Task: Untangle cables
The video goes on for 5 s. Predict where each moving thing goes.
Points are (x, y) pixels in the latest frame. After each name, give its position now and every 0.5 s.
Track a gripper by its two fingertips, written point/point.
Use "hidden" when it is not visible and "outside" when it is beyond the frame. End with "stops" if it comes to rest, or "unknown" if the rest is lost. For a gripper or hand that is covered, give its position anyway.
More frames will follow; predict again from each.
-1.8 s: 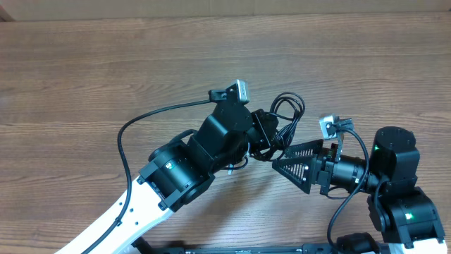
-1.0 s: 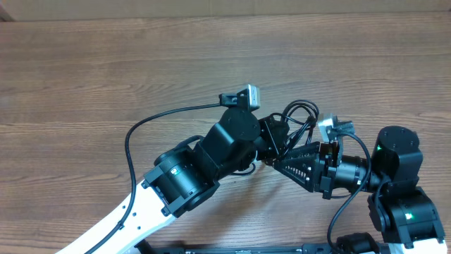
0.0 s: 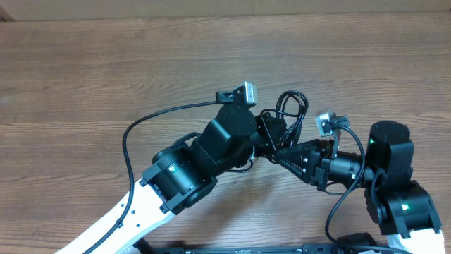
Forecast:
tangled black cable bundle: (280, 130) (273, 131) (267, 133) (260, 134) (245, 139) (235, 128) (239, 119) (261, 121) (273, 125) (282, 129) (284, 131)
robot's left gripper: (285, 124)/(285, 124) (269, 118)/(269, 118) (253, 113)/(253, 112) (244, 116)/(244, 116) (229, 122)/(229, 122) (222, 112)/(223, 111) (236, 104)/(236, 104) (249, 108)/(249, 108) (267, 117)/(267, 117) (276, 122)/(276, 122) (278, 122)/(278, 122)
robot's right gripper: (276, 156)/(279, 152) (277, 155)/(277, 155) (277, 177)/(277, 177) (279, 192)/(279, 192) (279, 194)/(279, 194) (282, 205)/(278, 188) (274, 188)/(284, 158) (277, 161)/(295, 151) (278, 153)/(294, 144) (284, 147)/(288, 144) (286, 146)/(286, 145)

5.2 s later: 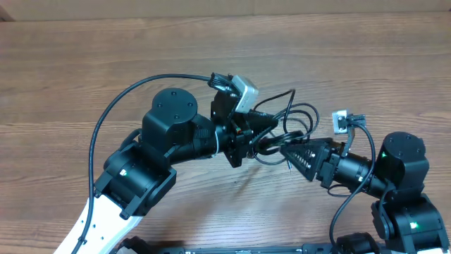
tangled black cable bundle: (284, 132) (276, 135) (267, 130) (264, 133) (265, 141) (253, 130) (260, 127) (262, 129) (262, 129) (263, 129) (267, 130)
robot's left gripper: (277, 122)/(277, 122) (271, 125)/(271, 125) (255, 114)/(255, 114) (261, 122)/(261, 122) (259, 126)/(259, 126) (242, 109)/(242, 109) (252, 110)/(252, 110) (257, 115)/(257, 115) (261, 119)/(261, 119) (256, 113)/(256, 113) (261, 114)/(261, 114)
robot's right gripper: (282, 149)/(290, 144) (280, 154)/(291, 147) (286, 141)/(297, 140) (288, 135)/(300, 135) (288, 134)/(300, 135) (289, 135)/(300, 136) (290, 131)/(301, 134) (291, 128)/(301, 130) (290, 128)/(301, 130) stops

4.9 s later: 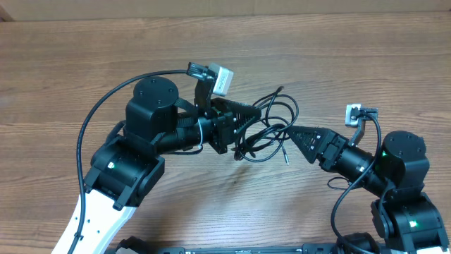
tangled black cable bundle: (266, 130) (269, 135) (276, 138) (281, 144) (283, 151) (277, 157) (272, 162) (273, 154) (276, 148) (280, 148) (283, 149)
robot's left gripper: (260, 112)/(260, 113) (269, 124)/(269, 125) (281, 132)/(281, 132) (285, 130)/(285, 130) (273, 117)/(273, 118) (231, 110)/(255, 121) (225, 138)/(248, 154) (233, 150)/(252, 176) (243, 142)/(259, 173) (247, 136)/(261, 167) (264, 141)/(273, 175)
robot's right gripper: (290, 130)/(300, 134) (289, 129)/(300, 133) (288, 126)/(301, 132) (302, 138)/(319, 151) (319, 151)/(321, 152) (313, 156)/(313, 156) (293, 143)/(293, 143) (290, 123)/(290, 123) (292, 123)/(292, 123) (299, 120)/(299, 120) (298, 121)/(298, 121)

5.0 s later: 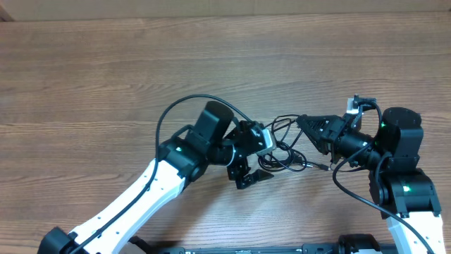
tangled black cable bundle: (283, 149) (285, 150) (285, 150) (276, 139) (240, 126) (240, 124) (231, 121) (199, 119) (205, 127) (231, 139) (245, 142)
robot's left gripper: (264, 141)/(273, 175) (272, 141)/(277, 161) (278, 148)/(279, 150) (263, 135)/(263, 136) (219, 110)/(219, 110) (199, 102)/(199, 102) (188, 95)/(188, 95) (183, 100)/(183, 100) (202, 110)/(202, 110) (218, 117)/(218, 117) (243, 123)/(243, 124)
robot's right gripper: (298, 121)/(298, 121) (298, 121)/(298, 121) (298, 121)/(298, 121) (299, 130)/(299, 130) (303, 141)/(303, 141) (305, 146)/(305, 146) (312, 155)/(312, 155) (300, 135)/(318, 156) (290, 125)/(297, 151) (290, 125)/(292, 153) (283, 125)/(284, 141)

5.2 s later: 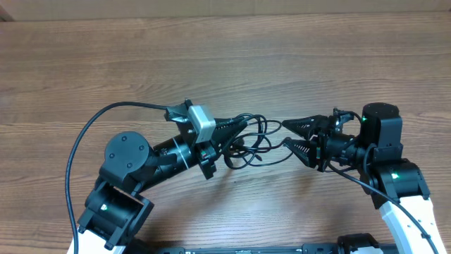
tangled black cable bundle: (249, 142) (243, 141) (237, 141) (220, 141) (200, 141) (204, 138) (225, 143) (245, 145) (246, 147) (261, 155) (275, 158)
robot's left gripper: (246, 123)/(246, 124) (254, 125)/(255, 125) (226, 114)/(226, 114) (193, 115)/(194, 115) (159, 113)/(159, 113) (181, 104)/(182, 104) (204, 106)/(204, 106) (227, 107)/(227, 107) (233, 113)/(233, 113) (256, 122)/(257, 122) (272, 119)/(272, 119)
robot's right gripper: (282, 126)/(284, 141) (281, 135)/(281, 135) (273, 135)/(273, 135) (272, 142)/(272, 142) (272, 144)/(272, 144) (272, 127)/(273, 149) (294, 144)/(308, 176) (278, 126)/(292, 141) (273, 131)/(283, 134) (273, 134)/(279, 133) (274, 137)/(275, 136)

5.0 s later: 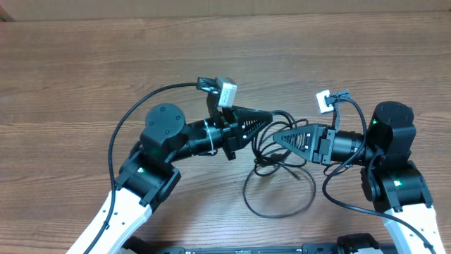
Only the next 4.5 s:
tangled black cable bundle: (275, 158) (279, 159) (281, 159) (277, 158) (275, 160) (272, 162) (273, 163) (275, 165) (256, 155) (244, 145)
robot's left gripper: (272, 119)/(272, 119) (263, 112)/(283, 131) (248, 123)/(271, 147) (241, 127)/(264, 162) (250, 126)/(273, 165) (262, 126)/(274, 146) (268, 130)/(279, 150) (278, 137)/(278, 137) (245, 123)/(245, 123) (223, 113)/(223, 113)
robot's right gripper: (274, 137)/(275, 136) (276, 134)/(276, 134) (287, 122)/(287, 122) (289, 120)/(289, 121) (284, 125)/(284, 125) (281, 129)/(281, 129) (281, 130)/(281, 130) (281, 122)/(280, 137) (284, 114)/(289, 143) (275, 126)/(286, 149)

